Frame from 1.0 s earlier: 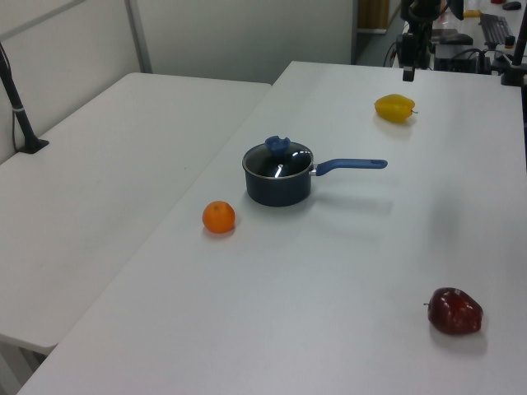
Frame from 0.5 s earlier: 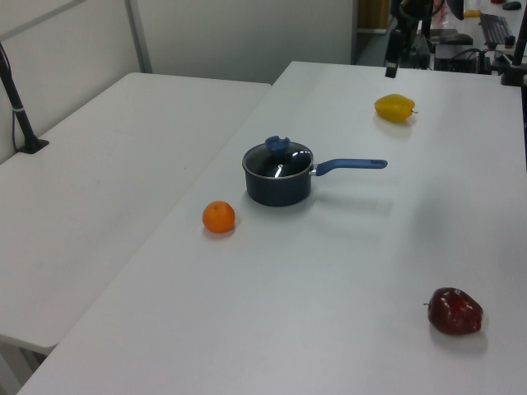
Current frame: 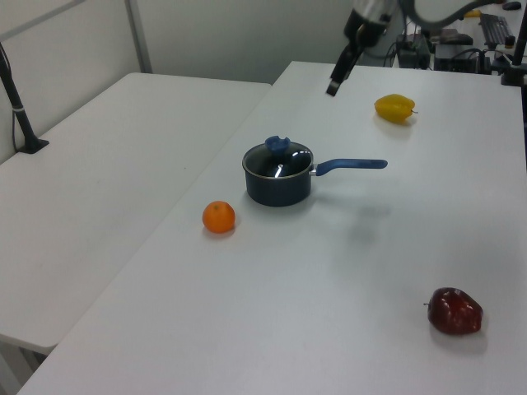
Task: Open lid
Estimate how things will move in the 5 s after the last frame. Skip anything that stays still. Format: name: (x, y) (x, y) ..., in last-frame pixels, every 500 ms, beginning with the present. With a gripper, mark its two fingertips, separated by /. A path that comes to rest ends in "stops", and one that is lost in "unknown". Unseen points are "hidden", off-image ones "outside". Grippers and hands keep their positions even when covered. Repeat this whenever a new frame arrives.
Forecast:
glass pot lid with blue knob: (278, 159) (278, 159) (278, 159) (277, 159) (276, 155) (291, 134) (341, 120) (375, 145) (376, 157) (375, 163) (376, 165)
gripper: (342, 78)/(330, 93) (299, 115)/(287, 130) (286, 133)/(274, 148) (281, 137)/(272, 150) (279, 139)/(271, 149) (286, 112)/(277, 122) (347, 98)/(337, 107) (375, 126)/(366, 136) (376, 138)/(366, 149) (381, 145)/(371, 156) (391, 120)/(376, 137)

